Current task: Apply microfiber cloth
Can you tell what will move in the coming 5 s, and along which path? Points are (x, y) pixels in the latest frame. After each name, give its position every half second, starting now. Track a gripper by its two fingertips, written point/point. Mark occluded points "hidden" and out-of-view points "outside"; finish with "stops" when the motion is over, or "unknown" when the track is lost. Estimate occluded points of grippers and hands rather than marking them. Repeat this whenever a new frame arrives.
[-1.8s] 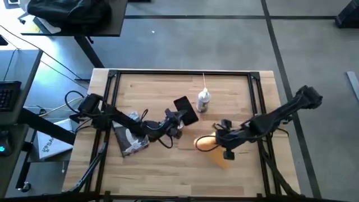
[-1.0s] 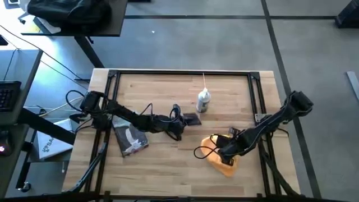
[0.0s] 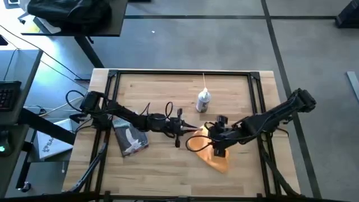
smartphone with pink case: (191, 128) (190, 126) (188, 124) (187, 124) (186, 125) (184, 125) (183, 124) (183, 124) (183, 124) (194, 111) (227, 95)
orange microfiber cloth: (209, 149) (222, 158) (234, 168) (240, 172) stops
left gripper: (197, 127)/(196, 130) (195, 125)/(194, 128) (194, 122)/(193, 125) (191, 121)/(191, 125) (188, 123)/(188, 127) (186, 123)/(185, 127) (185, 122)/(184, 126) (185, 122)/(184, 126) (185, 120)/(184, 126) (187, 119)/(186, 128) (188, 120)/(187, 129)
right gripper: (202, 133)/(201, 136) (212, 142)/(214, 146) (223, 150)/(227, 155) (221, 145)/(224, 154) (211, 131)/(211, 144) (199, 124)/(197, 136) (188, 121)/(188, 131) (186, 123)/(186, 128) (187, 123)/(187, 127) (198, 112)/(197, 115) (229, 94)/(227, 97)

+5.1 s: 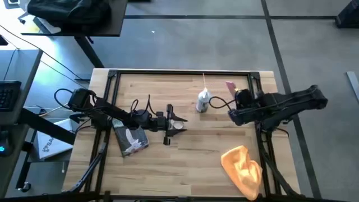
smartphone with pink case: (234, 92) hidden hidden hidden hidden hidden (244, 120) stops
left gripper: (188, 121)/(187, 130) (188, 121)/(187, 130) (188, 121)/(187, 130) (188, 121)/(187, 130) (188, 121)/(187, 130) (188, 121)/(187, 130) (187, 120)/(186, 129) (179, 116)/(179, 125) (162, 111)/(161, 120) (150, 106)/(151, 114) (143, 103)/(144, 111)
right gripper: (236, 91)/(234, 93) (242, 107)/(240, 109) (242, 111)/(240, 113) (242, 114)/(240, 116) (242, 117)/(240, 119) (242, 117)/(241, 121) (240, 116)/(242, 123) (233, 117)/(235, 125) (221, 118)/(220, 126) (221, 115)/(220, 120) (223, 115)/(223, 118)

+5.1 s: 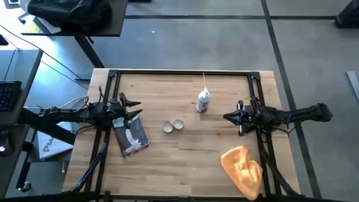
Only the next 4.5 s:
left gripper: (141, 103)/(142, 110) (142, 105)/(142, 112) (142, 107)/(142, 113) (142, 109)/(142, 113) stops

